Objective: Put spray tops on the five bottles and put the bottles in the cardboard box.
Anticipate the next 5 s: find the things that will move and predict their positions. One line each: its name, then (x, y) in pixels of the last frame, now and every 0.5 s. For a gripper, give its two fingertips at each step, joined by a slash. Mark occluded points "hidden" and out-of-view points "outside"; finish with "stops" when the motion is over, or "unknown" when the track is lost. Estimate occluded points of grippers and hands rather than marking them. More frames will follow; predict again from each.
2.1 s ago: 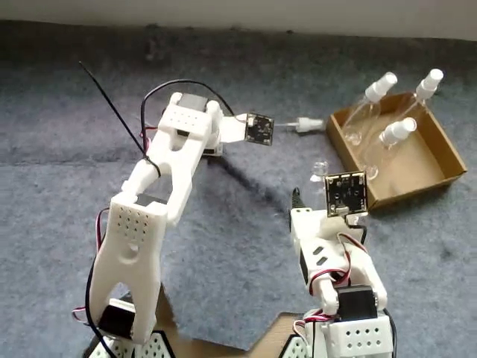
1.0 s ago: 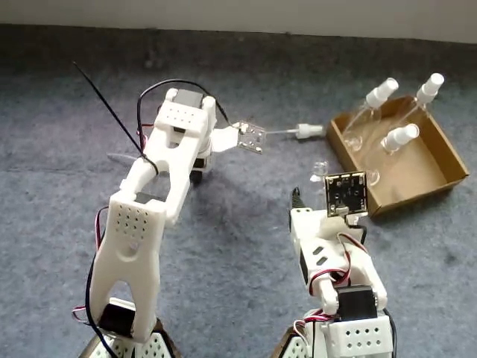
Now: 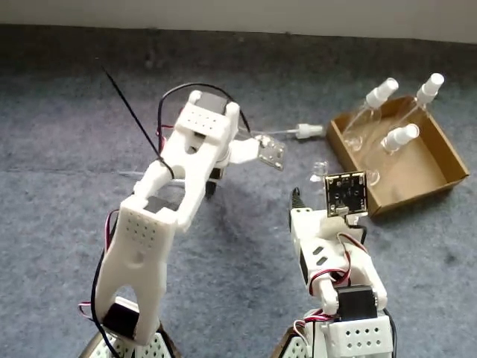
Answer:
white spray top with tube: (177, 178) (182, 178) (186, 178) (191, 177) (194, 185) (196, 193) (194, 184) (188, 157) hidden hidden hidden
left gripper: (212, 177)/(209, 192) (218, 178)/(214, 192) (224, 178)/(220, 192) (230, 178)/(225, 192) (233, 188)/(228, 202) (237, 197)/(232, 211) (233, 185)/(229, 199) (223, 149)/(223, 162) (184, 108)/(193, 119) (117, 83)/(132, 89) (60, 108)/(76, 110)

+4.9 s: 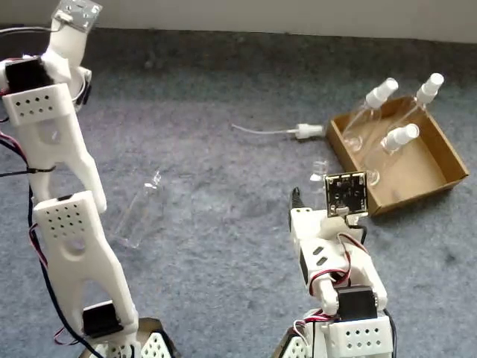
clear plastic bottle: (320, 194) (318, 197) (317, 198) (317, 198) (317, 198) (317, 198) (317, 198) (317, 198) (294, 202) (273, 198) (269, 191)
left gripper: (61, 97)/(78, 100) (57, 150)/(72, 150) (61, 167)/(75, 167) (63, 171)/(77, 171) (61, 175)/(75, 175) (58, 178)/(72, 178) (60, 182)/(73, 182) (62, 184)/(75, 184) (48, 161)/(62, 160) (27, 129)/(44, 128) (49, 108)/(70, 106)
right gripper: (297, 187)/(336, 183) (295, 190)/(334, 186) (295, 191)/(334, 186) (295, 191)/(334, 186) (295, 191)/(334, 186) (295, 191)/(334, 186) (295, 191)/(334, 186) (295, 191)/(334, 186) (273, 197)/(310, 188) (253, 194)/(291, 183) (247, 184)/(286, 174)

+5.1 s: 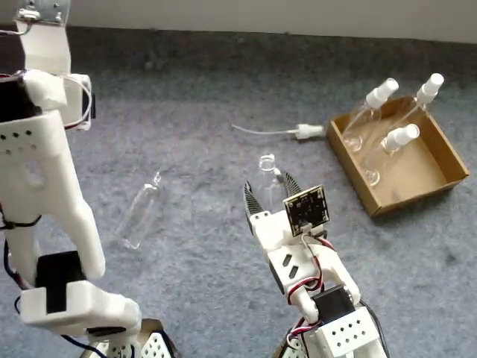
white spray top with tube: hidden (162, 127) (209, 85) (210, 114) (241, 110) (238, 90) (231, 89) (232, 97) (251, 111) (250, 106) (246, 98)
clear plastic bottle: (268, 189) (270, 180) (266, 185) (256, 189) (253, 190) (251, 186) (250, 185) (271, 180) stops
left gripper: (58, 103)/(81, 101) (148, 89)/(177, 89) (189, 48)/(230, 53) (186, 81)/(231, 90) (223, 79)/(264, 90) (222, 65)/(262, 74) (213, 62)/(254, 71) (215, 70)/(255, 83) (234, 86)/(274, 100) (234, 81)/(273, 95) (230, 74)/(269, 86)
right gripper: (247, 181)/(285, 172) (246, 169)/(285, 160) (242, 174)/(281, 164) (232, 179)/(268, 166) (229, 181)/(264, 166) (226, 176)/(260, 159) (225, 174)/(255, 157) (248, 166)/(284, 160) stops

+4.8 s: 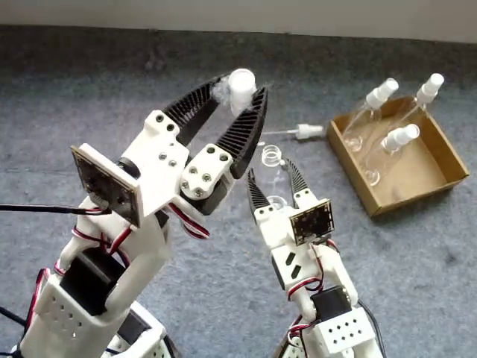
white spray top with tube: (244, 98) (248, 98) (252, 101) (258, 115) (257, 116) (251, 107) (245, 99) (245, 100) (251, 111) (259, 137) (262, 146)
left gripper: (228, 74)/(267, 87) (233, 73)/(271, 86) (238, 76)/(275, 88) (245, 90)/(280, 101) (244, 91)/(278, 101) (236, 83)/(273, 92) (229, 75)/(268, 83) (229, 76)/(267, 84) (236, 87)/(271, 96) (247, 113)/(277, 123) (250, 123)/(279, 132)

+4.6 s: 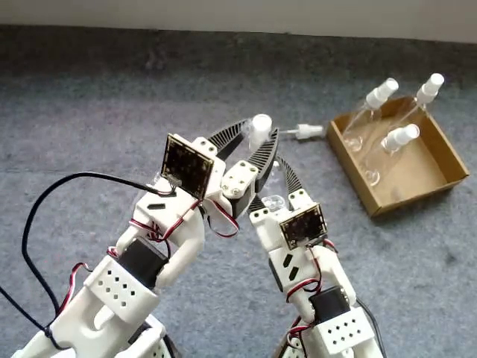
white spray top with tube: (261, 142) (263, 147) (264, 152) (266, 156) (266, 159) (268, 159) (285, 155) (306, 150) (332, 138) (369, 126) (422, 116)
clear plastic bottle: (269, 181) (269, 181) (270, 181) (270, 182) (270, 183) (271, 184) (287, 180) (306, 174) (328, 165) (361, 155) (428, 138)
left gripper: (250, 119)/(278, 128) (251, 124)/(279, 133) (251, 130)/(281, 137) (253, 135)/(282, 142) (254, 138)/(282, 147) (256, 143)/(293, 160) (232, 154)/(278, 177) (202, 167)/(244, 185) (173, 179)/(198, 188) (151, 193)/(162, 194) (154, 203)/(165, 205)
right gripper: (245, 170)/(278, 156) (246, 170)/(280, 157) (248, 170)/(282, 158) (248, 170)/(283, 160) (248, 171)/(284, 161) (248, 172)/(284, 163) (265, 167)/(302, 161) (286, 159)/(325, 157) (305, 146)/(350, 146) (335, 131)/(388, 136) (409, 107)/(455, 125)

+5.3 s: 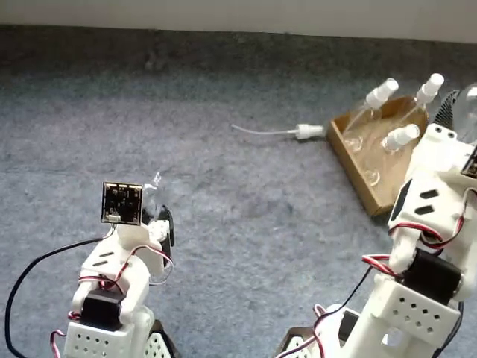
white spray top with tube: hidden hidden hidden (457, 108) (450, 112) (460, 109) (468, 108) (461, 109) (465, 119) hidden hidden
clear plastic bottle: (464, 123) hidden hidden (434, 139) (430, 142) (438, 137) (447, 133) (441, 137) (439, 148) (434, 158) (429, 168)
right gripper: (457, 90)/(476, 114) outside outside (431, 118)/(461, 134) (422, 122)/(452, 139) (432, 117)/(462, 133) (445, 109)/(473, 128) (438, 115)/(465, 133) (441, 118)/(471, 148) (450, 114)/(474, 147) (460, 109)/(475, 141)

